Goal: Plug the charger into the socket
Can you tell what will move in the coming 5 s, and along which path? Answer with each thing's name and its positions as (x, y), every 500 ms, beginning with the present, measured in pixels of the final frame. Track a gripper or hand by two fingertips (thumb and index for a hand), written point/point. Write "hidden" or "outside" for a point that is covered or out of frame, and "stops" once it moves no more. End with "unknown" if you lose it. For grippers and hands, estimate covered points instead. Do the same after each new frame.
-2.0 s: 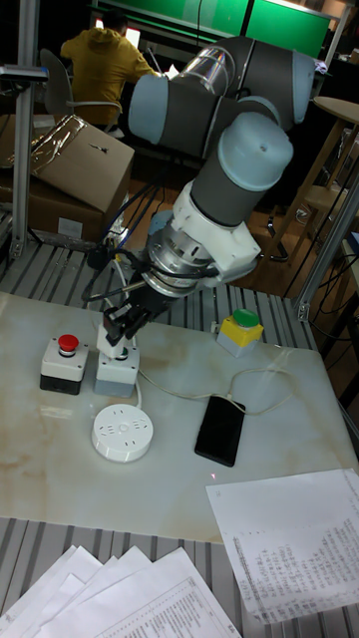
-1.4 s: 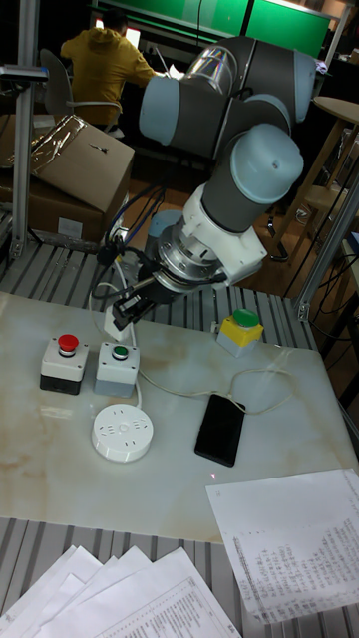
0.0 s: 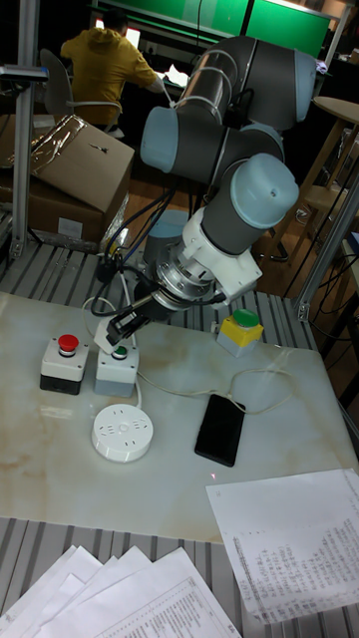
white charger: (107, 336) (109, 337) (109, 337) (107, 332) (116, 343) (144, 388) (142, 406) (138, 412) (135, 420) (136, 422) (141, 422)
white charging cable: (209, 392) (210, 392) (211, 393) (212, 393) (214, 394) (220, 401) (220, 409) (219, 412) stops
black two-finger gripper: (111, 345)/(121, 338) (113, 346)/(124, 340) (115, 347)/(125, 341) (114, 344)/(125, 337) (125, 354)/(138, 347) (149, 397)/(166, 390) (147, 414)/(164, 407) (141, 421)/(159, 413) (137, 428)/(156, 421) (136, 430)/(156, 424) (139, 428)/(159, 423)

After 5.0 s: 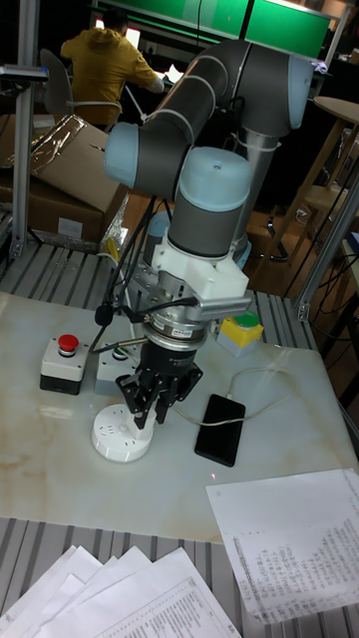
white charger: (141, 422) (138, 424) (135, 427) stops
black two-finger gripper: (139, 428)/(159, 423) (136, 431)/(156, 426) (132, 434)/(153, 429) (130, 437)/(150, 432) (130, 437)/(151, 431) (131, 436)/(152, 431) (131, 436)/(152, 431) (131, 437)/(152, 432) (132, 439)/(153, 434) (134, 442)/(154, 436) (134, 443)/(154, 438)

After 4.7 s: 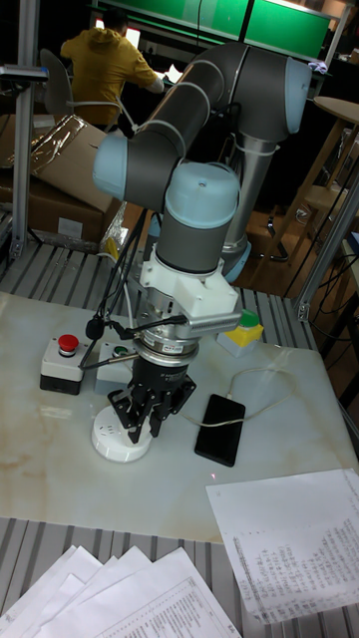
white charger: (135, 430) (134, 429) (134, 429) (132, 428) (131, 428) (130, 424) (127, 418) (125, 412) (118, 403) (112, 395) (114, 394)
round white power socket: (122, 433) (121, 433) (119, 433) (118, 433) (117, 432) (116, 429) (113, 423) (111, 417) (108, 409) (104, 400) (104, 400)
grey box with green button: (117, 370) (117, 370) (117, 370) (117, 370) (117, 370) (117, 370) (117, 370) (117, 370) (114, 363) (111, 357) (111, 357)
white charging cable: (219, 415) (218, 415) (218, 416) (217, 416) (216, 417) (215, 417) (214, 417) (213, 417) (209, 413) (205, 409) (205, 410)
black two-finger gripper: (134, 442)/(154, 437) (133, 444)/(154, 438) (133, 445)/(153, 440) (132, 445)/(152, 440) (130, 446)/(151, 440) (128, 442)/(149, 437) (125, 437)/(145, 431) (121, 432)/(141, 426) (115, 422)/(135, 417) (108, 413)/(128, 408) (108, 416)/(128, 411)

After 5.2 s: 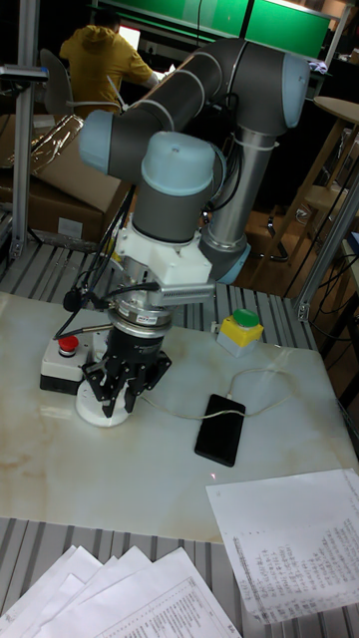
white charger: (114, 394) (119, 401) (125, 408) (125, 420) (123, 437) (113, 460) (116, 470) (138, 462) (156, 451) (171, 438) (173, 431)
round white power socket: (104, 400) (107, 407) (110, 414) (114, 423) (119, 436) (120, 438) (120, 437) (118, 435) stops
white charging cable: (205, 410) (208, 416) (210, 422) (209, 424) (208, 424) (204, 434) (203, 439) (204, 438) (209, 424) (215, 401) (216, 388)
handwritten paper sheet: (300, 544) (299, 544) (297, 544) (297, 544) (297, 544) (298, 542) (296, 543) (289, 547) (286, 549) stops
black two-finger gripper: (108, 417)/(128, 412) (113, 423)/(134, 418) (119, 429)/(140, 423) (119, 429)/(142, 422) (118, 428)/(144, 419) (117, 428)/(143, 419) (117, 428)/(142, 419) (117, 428)/(141, 419) (115, 428)/(139, 420) (112, 428)/(136, 420) (109, 428)/(133, 421)
human hand on the left: outside outside (137, 423)/(98, 422) (142, 433)/(104, 435) (152, 450)/(114, 457) (152, 466)/(118, 473) (153, 468)/(122, 471) (156, 454)/(128, 446) (165, 443)/(141, 432) (177, 434)/(158, 424) (179, 431)/(160, 422)
human hand on the right: outside outside (153, 402)/(136, 396) (155, 408)/(135, 400) (160, 418)/(132, 408) (159, 418)/(131, 407) (160, 418)/(132, 405) (165, 420)/(135, 405) (168, 401)/(145, 388) (171, 368)/(161, 360) (172, 348)/(169, 344)

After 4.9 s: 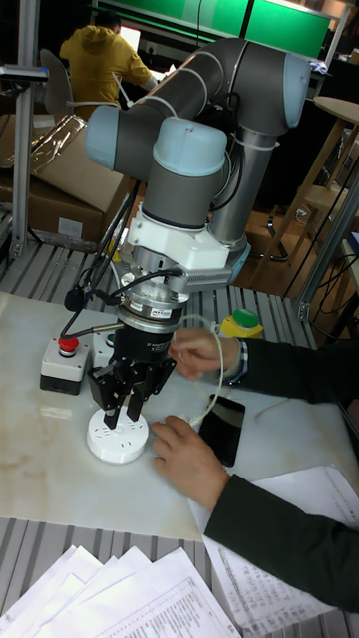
white charger: (181, 431) (144, 434) (123, 434) (124, 429) (125, 425) (125, 422) (124, 419) (123, 417) (123, 420) (122, 422) (122, 424)
round white power socket: (117, 434) (117, 433) (117, 433) (117, 432) (117, 432) (117, 432) (115, 431) (113, 431) stops
white charging cable: (219, 387) (207, 392) (199, 395) (200, 401) (202, 410) (204, 420) (205, 426) (205, 429) stops
black two-finger gripper: (109, 428)/(134, 421) (108, 428)/(130, 421) (108, 428)/(132, 419) (109, 427)/(134, 418) (110, 425)/(134, 416) (111, 423)/(133, 415) (111, 421)/(132, 414) (110, 420)/(131, 414) (110, 422)/(131, 417) (110, 425)/(131, 420) (109, 427)/(131, 422)
human hand on the left: (185, 429)/(168, 419) (153, 436)/(131, 432) (134, 440)/(108, 437) (142, 440)/(114, 438) (155, 442)/(125, 443) (168, 444)/(136, 448) (173, 444)/(141, 449) (175, 444)/(142, 447) (176, 442)/(142, 447) (177, 441)/(143, 446) (178, 440)/(145, 446)
human hand on the right: (173, 349)/(170, 343) (168, 345)/(164, 346) (165, 341)/(161, 348) (163, 351)/(158, 358) (160, 369)/(152, 376) (157, 388)/(146, 394) (156, 398)/(142, 401) (158, 402)/(141, 400) stops

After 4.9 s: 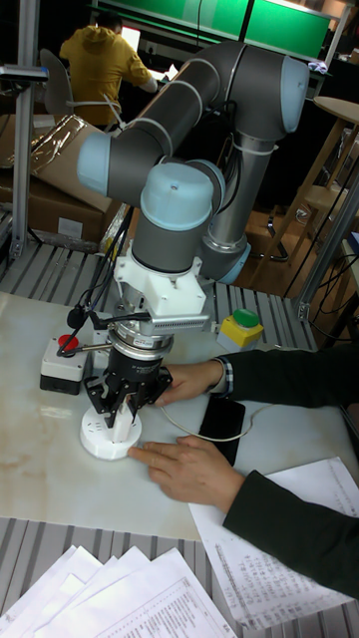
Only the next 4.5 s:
white charger: (122, 424) (122, 424) (122, 425) (121, 428) (120, 430) (118, 432) (115, 435) stops
round white power socket: (111, 430) (111, 430) (110, 431) (110, 432) (109, 433) (108, 435) (106, 438) stops
grey box with green button: (111, 355) (111, 355) (111, 355) (111, 355) (110, 355) (107, 355) (101, 353) stops
box with red button: (64, 366) (64, 366) (64, 366) (64, 366) (64, 366) (62, 365) (58, 363) stops
black two-finger gripper: (109, 427)/(131, 422) (109, 427)/(131, 422) (109, 428)/(131, 423) (108, 432)/(130, 426) (107, 435)/(129, 429) (107, 435)/(133, 428) (107, 432)/(144, 421) (119, 423)/(149, 414) (135, 412)/(151, 407) (148, 403)/(154, 402)
human hand on the left: (178, 440)/(144, 446) (176, 440)/(146, 446) (176, 439)/(151, 445) (179, 436)/(161, 443) (182, 433)/(170, 442) (183, 431)/(175, 441) stops
human hand on the right: (156, 404)/(139, 401) (156, 404)/(139, 401) (156, 404)/(139, 401) (156, 404)/(138, 402) (156, 405)/(137, 403) (156, 405)/(135, 404) (156, 405)/(131, 406) (155, 405)/(133, 405) (154, 406)/(137, 403) (153, 406)/(140, 401)

